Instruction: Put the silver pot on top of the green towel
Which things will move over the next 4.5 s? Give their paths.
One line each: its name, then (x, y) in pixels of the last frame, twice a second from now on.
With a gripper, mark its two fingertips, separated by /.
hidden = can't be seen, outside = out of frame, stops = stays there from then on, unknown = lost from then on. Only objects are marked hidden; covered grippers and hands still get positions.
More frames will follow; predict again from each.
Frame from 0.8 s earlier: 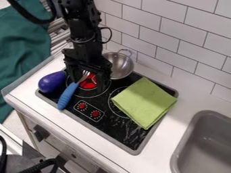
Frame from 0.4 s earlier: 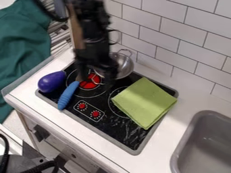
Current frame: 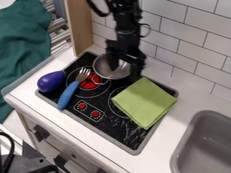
silver pot: (113, 66) (114, 67) (115, 67) (117, 67) (119, 66) (122, 66) (122, 74) (125, 83) (133, 85) (135, 91)
green towel: (144, 103) (143, 101) (143, 100) (142, 98) (140, 97) (139, 96) stops
black robot gripper: (113, 70)/(134, 81) (118, 72)/(134, 82) (122, 75)/(134, 82) (125, 74)/(134, 80) (128, 70)/(136, 75) (131, 66)/(137, 71) (134, 75)/(139, 80) (138, 86)/(143, 91) (146, 89)/(152, 94) (144, 92)/(155, 99)

